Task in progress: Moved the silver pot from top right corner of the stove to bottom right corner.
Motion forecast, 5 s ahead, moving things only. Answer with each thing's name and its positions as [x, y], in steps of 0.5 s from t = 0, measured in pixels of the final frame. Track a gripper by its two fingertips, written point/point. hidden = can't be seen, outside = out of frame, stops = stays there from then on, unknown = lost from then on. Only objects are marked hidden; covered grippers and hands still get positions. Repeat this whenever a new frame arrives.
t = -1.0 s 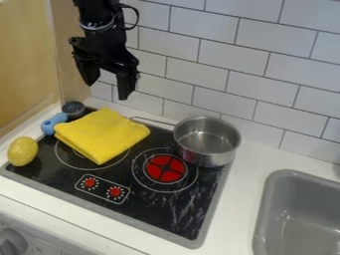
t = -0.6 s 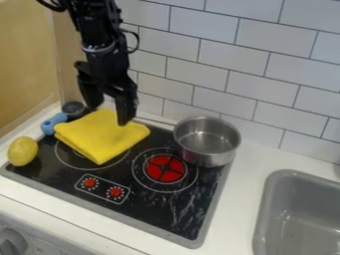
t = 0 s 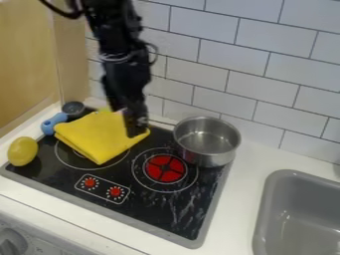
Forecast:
silver pot with wire handle: [205, 141] [205, 141] [205, 141] [205, 141] [205, 141] [209, 136] [214, 134] [217, 150] [206, 178] [192, 195] [185, 204]
black robot gripper: [115, 112]/[132, 137] [153, 117]/[156, 142] [182, 127]/[175, 152] [193, 138]/[185, 163] [200, 148]/[193, 171] [202, 155]/[200, 162] [204, 154]/[201, 161] [203, 173]/[199, 181] [189, 206]/[185, 215] [176, 225]/[173, 234] [173, 236]/[170, 245]

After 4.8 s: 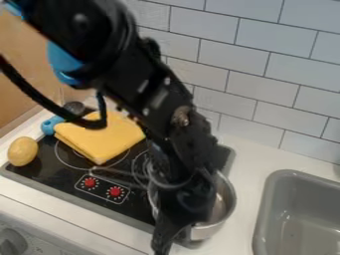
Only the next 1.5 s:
silver pot with wire handle: [190, 201] [177, 207] [174, 210] [173, 211]
black robot gripper: [176, 233]/[172, 242] [170, 239]/[166, 248] [170, 236]/[165, 253] [171, 225]/[162, 253]

